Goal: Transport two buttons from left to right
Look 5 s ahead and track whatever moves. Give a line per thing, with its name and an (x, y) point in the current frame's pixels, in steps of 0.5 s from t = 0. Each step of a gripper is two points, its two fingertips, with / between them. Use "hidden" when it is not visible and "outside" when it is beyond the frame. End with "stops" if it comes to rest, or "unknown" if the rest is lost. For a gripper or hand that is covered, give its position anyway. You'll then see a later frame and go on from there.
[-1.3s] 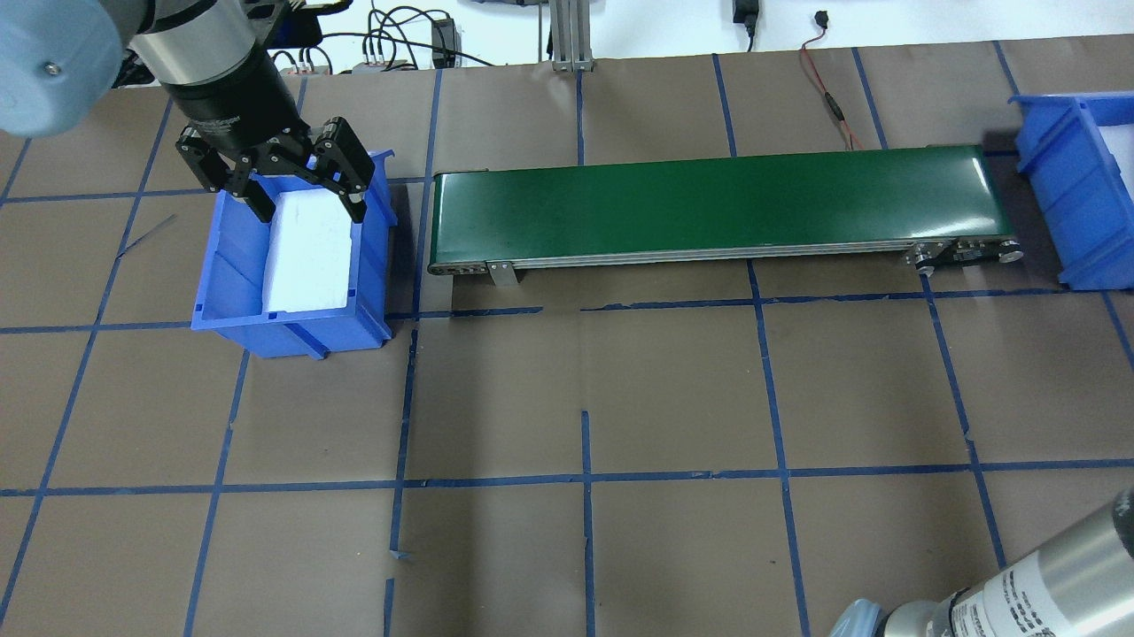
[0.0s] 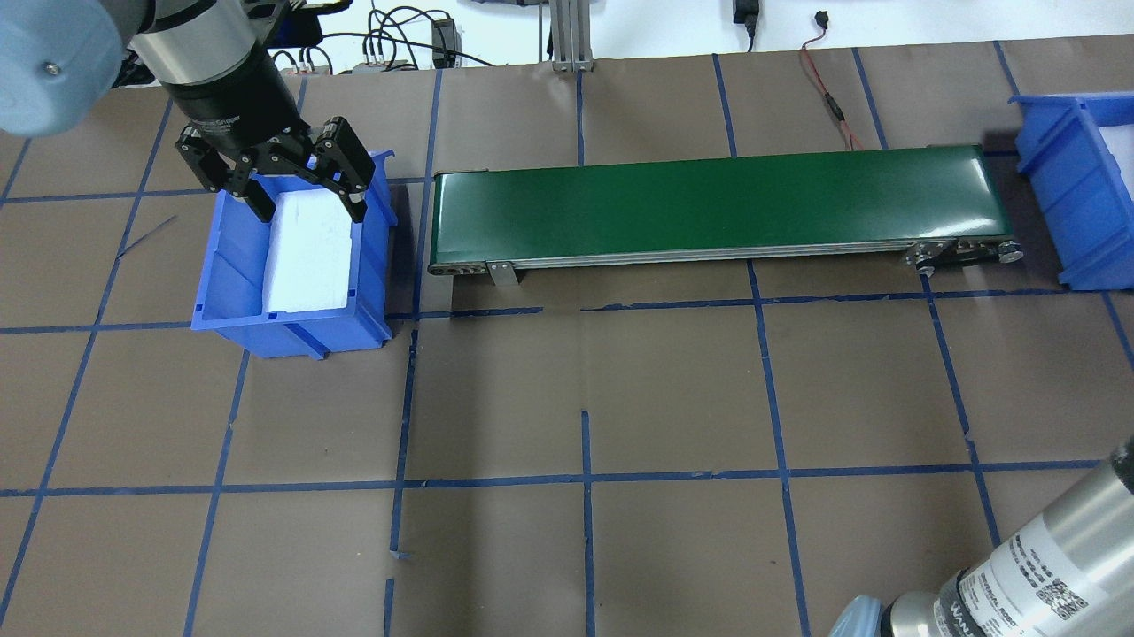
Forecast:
red push button: hidden hidden (1123, 116) (1116, 117) (1106, 130) (1102, 132) (1100, 131) (1100, 131) (1100, 131) hidden (1100, 131)
robot's left gripper: (277, 217)/(360, 217) (277, 217)/(360, 216) (277, 222)/(360, 221) (279, 221)/(362, 220) (282, 220)/(364, 219) (285, 212)/(367, 211) (327, 177)/(403, 169) (327, 180)/(404, 172) (318, 179)/(396, 171) (290, 199)/(370, 202) (276, 222)/(358, 226)
robot's right gripper: outside outside (1123, 156)/outside (1115, 155)/outside (1116, 155)/outside outside (1077, 108)/(1113, 75) (932, 102)/(979, 70) (821, 156)/(896, 144) (825, 206)/(920, 203) (845, 223)/(949, 220)

